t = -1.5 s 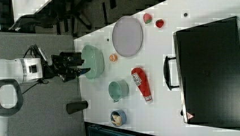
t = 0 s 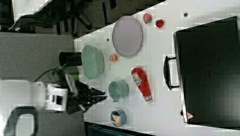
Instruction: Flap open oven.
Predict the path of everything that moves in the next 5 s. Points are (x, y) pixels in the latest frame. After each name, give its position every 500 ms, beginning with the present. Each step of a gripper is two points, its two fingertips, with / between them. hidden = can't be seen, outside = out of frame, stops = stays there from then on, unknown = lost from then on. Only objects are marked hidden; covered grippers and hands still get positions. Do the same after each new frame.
oven door with black handle: (179, 74) (179, 74) (179, 74) (179, 74) (179, 74) (178, 74) (175, 72) (171, 71) stops
black robot gripper: (107, 97)/(106, 93) (128, 91)/(127, 87) (149, 84)/(148, 81) (168, 78)/(168, 76) (175, 78)/(175, 76) (175, 77)/(175, 75) (170, 76)/(170, 74) (165, 75)/(165, 74) (152, 71)/(152, 69) (135, 65)/(134, 63) (119, 67)/(118, 65)

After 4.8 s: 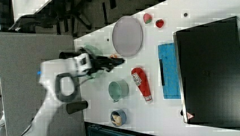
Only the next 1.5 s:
black robot gripper: (124, 62)/(124, 59) (111, 76)/(109, 73) (101, 84)/(99, 80) (97, 85)/(95, 82)

